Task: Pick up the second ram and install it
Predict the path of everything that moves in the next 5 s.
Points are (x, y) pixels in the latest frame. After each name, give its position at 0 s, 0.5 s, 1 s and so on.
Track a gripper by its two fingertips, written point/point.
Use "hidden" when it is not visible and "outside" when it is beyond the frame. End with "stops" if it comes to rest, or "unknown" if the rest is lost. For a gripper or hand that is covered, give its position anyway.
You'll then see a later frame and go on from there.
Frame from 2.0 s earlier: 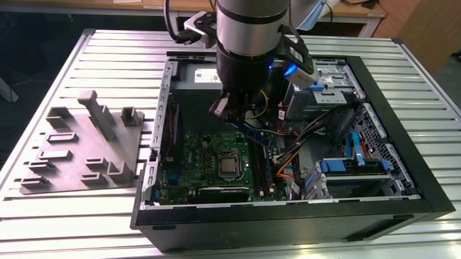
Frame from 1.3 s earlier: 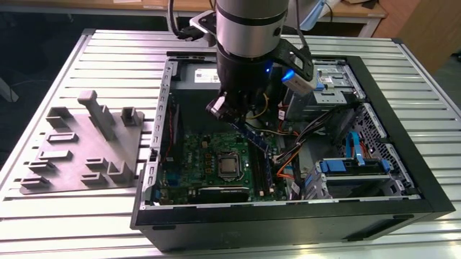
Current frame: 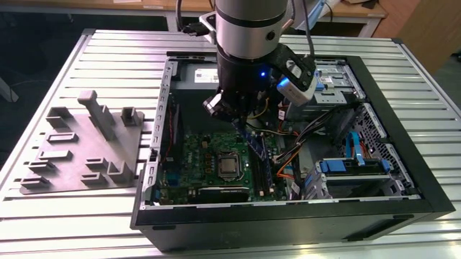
RAM stick: (242, 128) (242, 129) (242, 129) (242, 130) (243, 130) (243, 131) (243, 131) (242, 131) (246, 132) (251, 134) (253, 138)
gripper: (244, 131)/(243, 131) (244, 131)/(243, 132) (245, 132)/(244, 132) (245, 133)/(244, 133) (246, 134)/(245, 134) (246, 136)/(245, 136) (246, 137)/(245, 137) (246, 137)/(245, 137) (250, 137)/(249, 137) (255, 139)/(255, 139) (257, 142)/(256, 142)

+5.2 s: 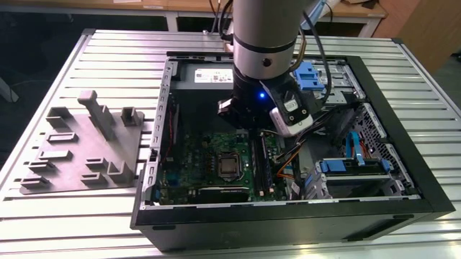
RAM stick: (254, 140) (255, 143) (256, 146) (257, 147) (258, 149) (259, 150) (261, 152) stops
gripper: (257, 143)/(256, 143) (258, 145)/(257, 145) (258, 147)/(257, 147) (259, 148)/(258, 148) (260, 149)/(259, 149) (261, 151)/(260, 151) stops

